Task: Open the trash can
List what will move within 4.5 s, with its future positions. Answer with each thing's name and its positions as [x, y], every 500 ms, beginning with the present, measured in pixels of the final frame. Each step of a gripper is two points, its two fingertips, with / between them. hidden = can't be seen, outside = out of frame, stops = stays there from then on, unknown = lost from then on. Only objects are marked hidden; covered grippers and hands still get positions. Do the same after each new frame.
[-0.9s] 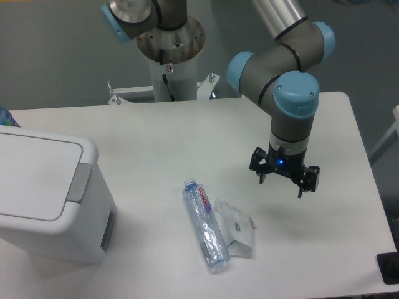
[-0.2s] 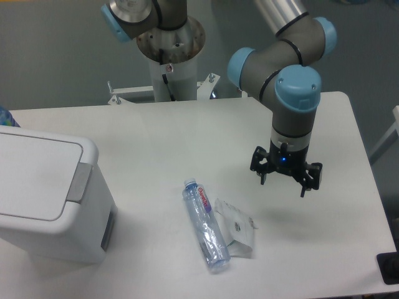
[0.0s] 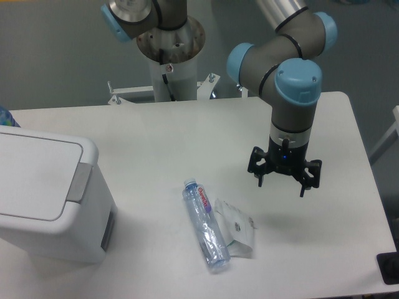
gripper: [301, 192]/[263, 184] [282, 201]/[240, 195] [236, 210]/[189, 207] [186, 209]/[135, 204] [140, 197]/[89, 190] [136, 197]/[86, 190] [132, 196]/[83, 189] [134, 194]/[85, 188] [254, 188]/[207, 188] [315, 192]/[272, 187]

